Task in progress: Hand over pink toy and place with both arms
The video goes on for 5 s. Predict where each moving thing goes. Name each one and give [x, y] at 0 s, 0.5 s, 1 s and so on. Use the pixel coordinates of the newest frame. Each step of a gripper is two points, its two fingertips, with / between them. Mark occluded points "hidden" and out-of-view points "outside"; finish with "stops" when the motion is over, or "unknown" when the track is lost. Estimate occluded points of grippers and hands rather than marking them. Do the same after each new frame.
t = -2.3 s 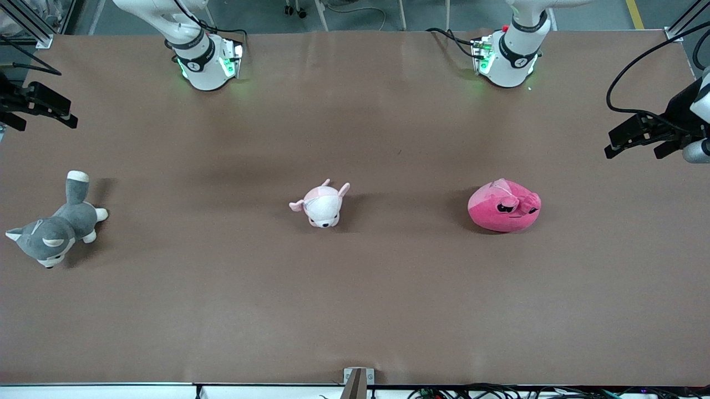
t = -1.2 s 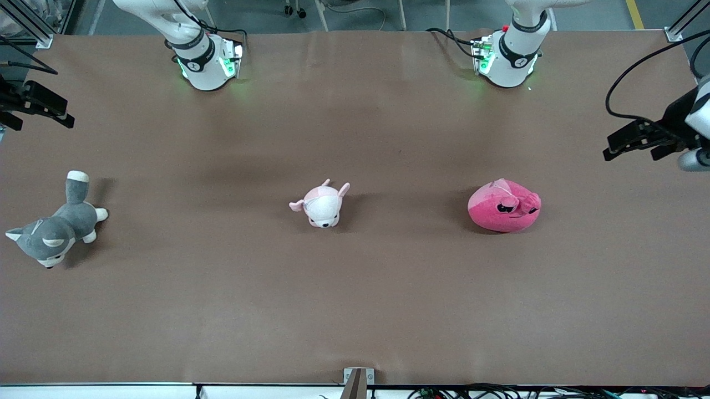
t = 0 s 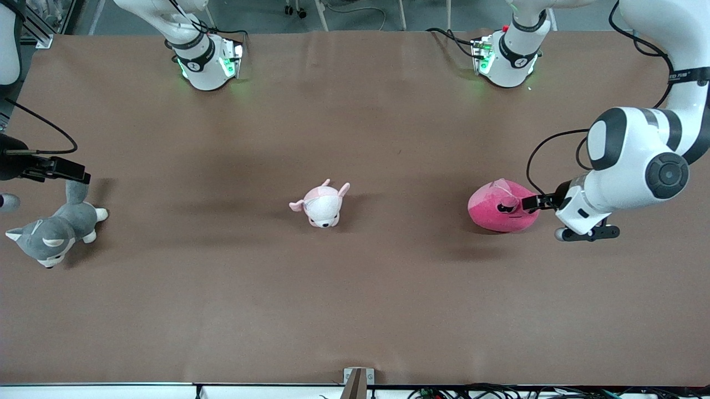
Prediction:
bright pink round plush toy: [504, 206] [504, 206] [504, 206] [504, 206] [503, 199] [454, 170] [398, 139] [346, 139] [329, 136] stops
robot's left gripper: [526, 206]/[558, 204] [524, 205]/[555, 202] [526, 203]/[546, 201] [529, 202]/[532, 202] [522, 189]/[525, 188] [487, 154]/[490, 153] [409, 117]/[413, 116] [349, 112]/[353, 111] [329, 106]/[333, 106] stops
robot's right gripper: [45, 178]/[87, 179] [49, 173]/[88, 181] [52, 171]/[89, 183] [54, 169]/[90, 182] [73, 165]/[105, 185] [146, 152]/[168, 182] [215, 124]/[229, 161] [282, 103]/[292, 141] [303, 94]/[315, 130] [301, 96]/[313, 130] [296, 104]/[305, 130]

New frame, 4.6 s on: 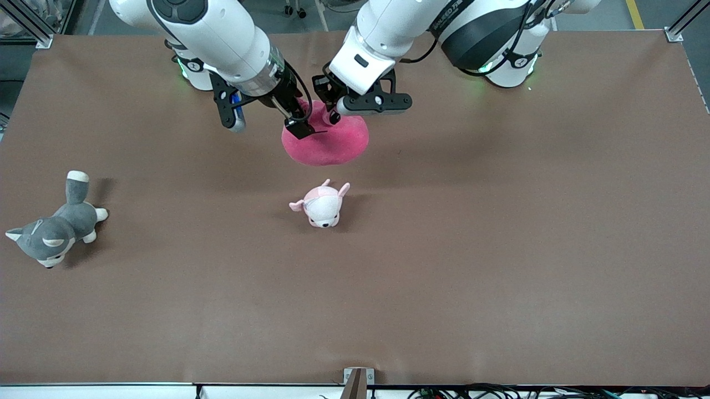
bright pink round plush toy: [325, 134] [323, 134] [303, 142] [270, 156] [208, 186] [191, 199] [193, 207] [192, 210] stops
robot's left gripper: [328, 107]/[332, 106] [328, 106]/[332, 106] [328, 106]/[332, 106] [316, 104]/[345, 104] [376, 105]/[420, 104] [504, 105]/[553, 103] [595, 123]/[644, 122] [607, 115]/[657, 115] [614, 115]/[663, 115] [625, 122]/[675, 122] [625, 124]/[675, 125]
robot's right gripper: [299, 97]/[310, 130] [298, 108]/[304, 127] [299, 116]/[301, 120] [259, 133]/[261, 138] [181, 176]/[183, 180] [166, 190]/[168, 193] [168, 196]/[173, 204] [146, 199]/[166, 219] [96, 210]/[128, 219] [56, 207]/[97, 208] [59, 174]/[102, 174]

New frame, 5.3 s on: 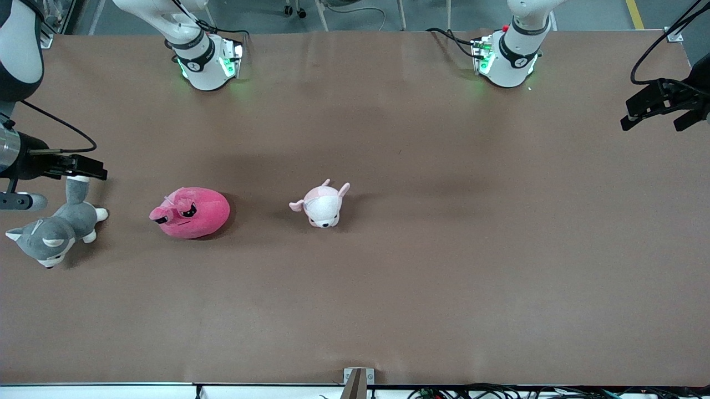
robot's right gripper: [61, 175]/[103, 175] [61, 180]/[104, 180] [55, 163]/[98, 163] [46, 140]/[90, 141] [36, 124]/[81, 124] [32, 115]/[78, 116] [27, 119]/[74, 119] [16, 116]/[65, 117] [19, 119]/[67, 119] stops

